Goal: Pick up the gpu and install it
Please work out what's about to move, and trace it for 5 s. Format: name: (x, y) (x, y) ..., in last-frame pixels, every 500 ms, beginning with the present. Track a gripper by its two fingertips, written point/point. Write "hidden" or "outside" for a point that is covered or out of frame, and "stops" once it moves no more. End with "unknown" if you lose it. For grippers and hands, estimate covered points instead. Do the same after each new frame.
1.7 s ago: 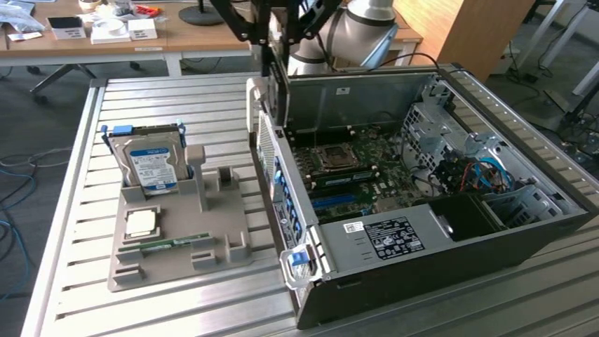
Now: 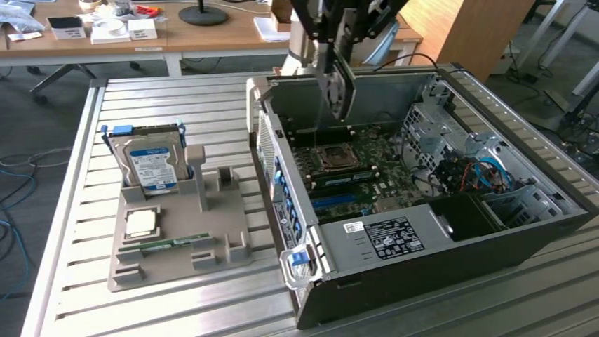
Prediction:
green graphics card with black fan: (334, 75) (350, 74) (366, 72) (382, 71) (395, 69) (405, 68) (409, 68) (413, 67) (419, 66) (430, 65) (440, 64)
robot gripper: (325, 72)/(340, 69) (342, 71)/(356, 68) (359, 70)/(372, 67) (376, 69)/(389, 67) (389, 69)/(402, 66) (400, 68)/(413, 65) (405, 68)/(417, 65) (409, 67)/(421, 64) (416, 66)/(429, 64) (426, 66)/(439, 64) (436, 66)/(448, 63)

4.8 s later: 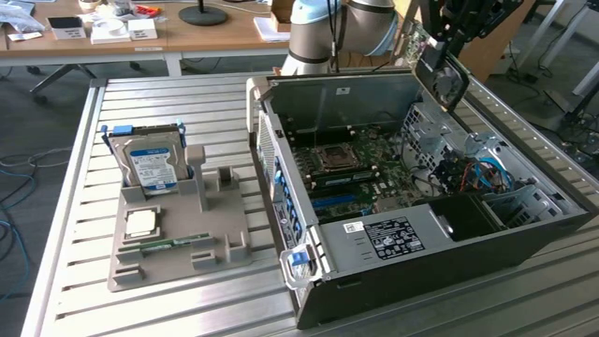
green graphics card with black fan: (436, 65) (445, 63) (452, 62) (452, 63) (451, 67) (449, 72) (449, 75) (451, 76) stops
robot gripper: (432, 66)/(445, 64) (442, 66)/(454, 63) (450, 66)/(461, 63) (450, 67)/(461, 64) (448, 71)/(459, 68) (445, 76)/(456, 73) (444, 80)/(456, 77) (448, 80)/(459, 77) stops

